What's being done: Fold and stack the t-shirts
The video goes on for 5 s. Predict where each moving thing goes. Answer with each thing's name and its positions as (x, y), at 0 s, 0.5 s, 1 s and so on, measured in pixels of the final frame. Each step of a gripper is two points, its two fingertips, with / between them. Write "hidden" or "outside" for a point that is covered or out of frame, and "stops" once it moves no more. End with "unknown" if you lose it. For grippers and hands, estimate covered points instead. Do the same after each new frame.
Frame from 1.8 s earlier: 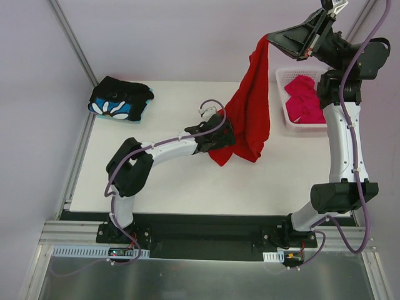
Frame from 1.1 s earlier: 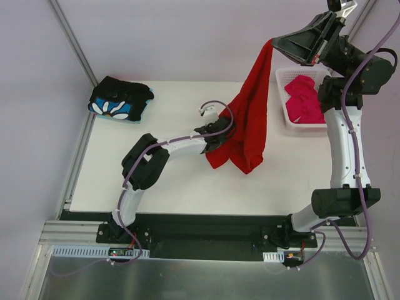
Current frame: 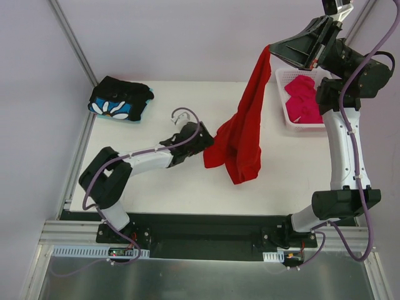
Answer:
red t-shirt: (241, 130) (241, 129) (241, 129) (241, 128) (242, 127) (242, 127) (242, 127) (241, 127) (240, 129) (231, 130) (223, 118)
robot's left gripper: (199, 146)/(212, 139) (207, 153)/(222, 157) (204, 156)/(217, 166) (207, 152)/(220, 162) (220, 143)/(231, 155) (226, 145)/(237, 157) (222, 144)/(235, 156) (221, 147)/(221, 147) (213, 135)/(214, 135) (173, 97)/(173, 97) (140, 82)/(140, 82)
robot's right gripper: (269, 46)/(269, 46) (267, 43)/(267, 43) (264, 42)/(264, 42) (259, 44)/(259, 44) (265, 35)/(265, 35) (265, 35)/(265, 35) (262, 37)/(262, 37) (262, 38)/(262, 38) (261, 43)/(261, 43) (297, 57)/(297, 57) (300, 52)/(300, 52)

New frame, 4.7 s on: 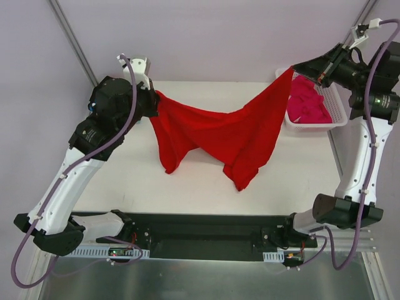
red t-shirt: (227, 130) (220, 112) (214, 96) (218, 91) (211, 126) (180, 198) (226, 159) (212, 120) (212, 112) (231, 126) (211, 137)
robot's left gripper: (158, 94)/(159, 94) (135, 71)/(136, 71) (127, 65)/(128, 65) (136, 50)/(136, 50) (113, 85)/(114, 85) (88, 127)/(88, 127) (118, 108)/(118, 108) (104, 124)/(104, 124) (111, 102)/(111, 102) (93, 107)/(94, 107) (99, 108)/(100, 108)
robot's right gripper: (294, 67)/(294, 67) (308, 23)/(308, 23) (313, 9)/(313, 9) (314, 7)/(314, 7) (318, 45)/(318, 45) (303, 184)/(303, 184) (324, 10)/(324, 10) (320, 5)/(320, 5) (323, 11)/(323, 11) (325, 34)/(325, 34) (324, 29)/(324, 29)

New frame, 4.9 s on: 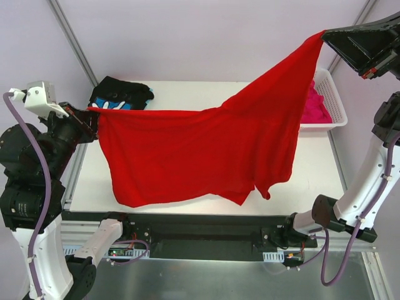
red t-shirt: (211, 141) (210, 114) (225, 88) (238, 118) (219, 195) (225, 143) (234, 96) (239, 64) (231, 117) (217, 143) (203, 168)
robot's left gripper: (98, 107)/(98, 107) (117, 83)/(117, 83) (125, 67)/(125, 67) (101, 113)/(101, 113) (87, 113)/(88, 113) (126, 82)/(126, 82) (142, 47)/(142, 47) (129, 45)/(129, 45) (138, 105)/(139, 105) (143, 153)/(143, 153) (137, 175)/(137, 175)
robot's right gripper: (324, 31)/(324, 31) (324, 5)/(324, 5) outside (321, 70)/(321, 70) (315, 109)/(315, 109) (326, 7)/(326, 7) outside outside (292, 74)/(292, 74) (271, 192)/(271, 192) (281, 213)/(281, 213)

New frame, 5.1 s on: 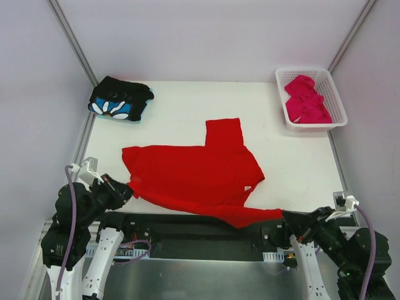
red t-shirt: (199, 175) (201, 177) (203, 151) (206, 135) (210, 146) (213, 149) (210, 113) (206, 78) (204, 70) (205, 113) (206, 156)
robot's left gripper: (136, 185)/(136, 185) (132, 194)/(132, 194) (150, 126)/(150, 125) (148, 25)/(148, 25) (116, 69)/(116, 69) (86, 84)/(87, 84) (147, 96)/(148, 96) (163, 21)/(164, 21) (165, 121)/(165, 121) (149, 192)/(166, 185) (136, 173)/(158, 164)
robot's right gripper: (284, 210)/(284, 210) (278, 206)/(278, 206) (275, 126)/(275, 126) (304, 13)/(304, 13) outside (343, 81)/(343, 81) (300, 58)/(300, 58) (285, 9)/(285, 9) (251, 112)/(251, 112) (254, 196)/(263, 195) (246, 179)/(262, 180)

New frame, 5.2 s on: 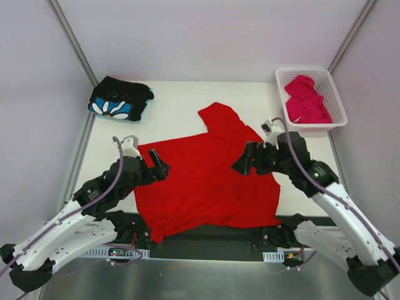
robot's left gripper: (148, 169)/(169, 165) (157, 144)/(177, 141) (148, 150)/(165, 144) (141, 159)/(159, 152) (142, 159)/(157, 153) (150, 159)/(156, 156) (151, 158)/(155, 156) (156, 146)/(159, 144) (157, 142)/(160, 141) stops
robot's right gripper: (232, 166)/(250, 164) (234, 129)/(250, 131) (239, 135)/(255, 137) (240, 136)/(257, 137) (226, 132)/(239, 134) (238, 136)/(241, 137) (243, 134)/(243, 134) (246, 127)/(246, 127) (240, 117)/(240, 117) (225, 104)/(225, 104) (220, 115)/(220, 115)

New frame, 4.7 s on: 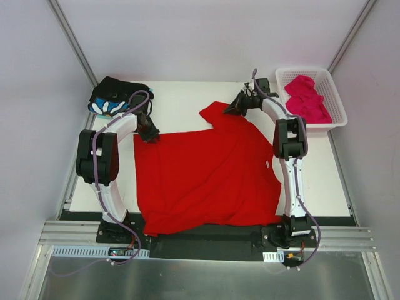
robot's left gripper: (156, 141)/(159, 140) (156, 141)/(158, 140) (155, 139)/(157, 138) (155, 138)/(157, 137) (154, 135)/(156, 134) stops
robot's right gripper: (223, 112)/(223, 112) (221, 116)/(221, 116) (236, 98)/(242, 110) (236, 93)/(241, 104) (238, 99)/(246, 109) (240, 98)/(248, 108) (242, 99)/(252, 107) (243, 100)/(253, 108) (241, 104)/(251, 113) (231, 104)/(242, 112) (231, 101)/(241, 109)

